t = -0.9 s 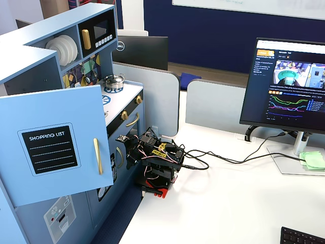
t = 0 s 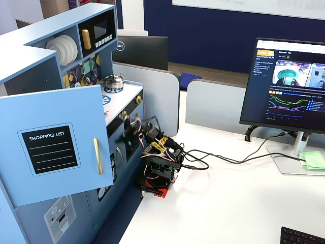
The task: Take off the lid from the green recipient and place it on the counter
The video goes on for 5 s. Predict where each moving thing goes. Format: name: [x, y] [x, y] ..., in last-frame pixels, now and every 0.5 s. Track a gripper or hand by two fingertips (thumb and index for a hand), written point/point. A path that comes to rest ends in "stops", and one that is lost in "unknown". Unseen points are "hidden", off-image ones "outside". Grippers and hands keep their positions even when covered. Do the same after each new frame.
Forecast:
green lid: hidden hidden hidden hidden hidden [76, 84] [92, 79] [100, 91] [102, 97] [104, 99] [105, 101]
black robot gripper: [125, 145]/[122, 138] [108, 130]/[108, 122] [92, 114]/[95, 105] [90, 106]/[93, 100] [90, 104]/[92, 101] [90, 91]/[91, 89] [101, 86]/[104, 83] [107, 96]/[110, 94] [109, 111]/[114, 107] [112, 127]/[118, 120] [116, 152]/[122, 145]
human hand: outside outside outside [324, 196]/[319, 187] [324, 200]/[322, 192] outside outside [315, 198]/[308, 190] outside outside outside

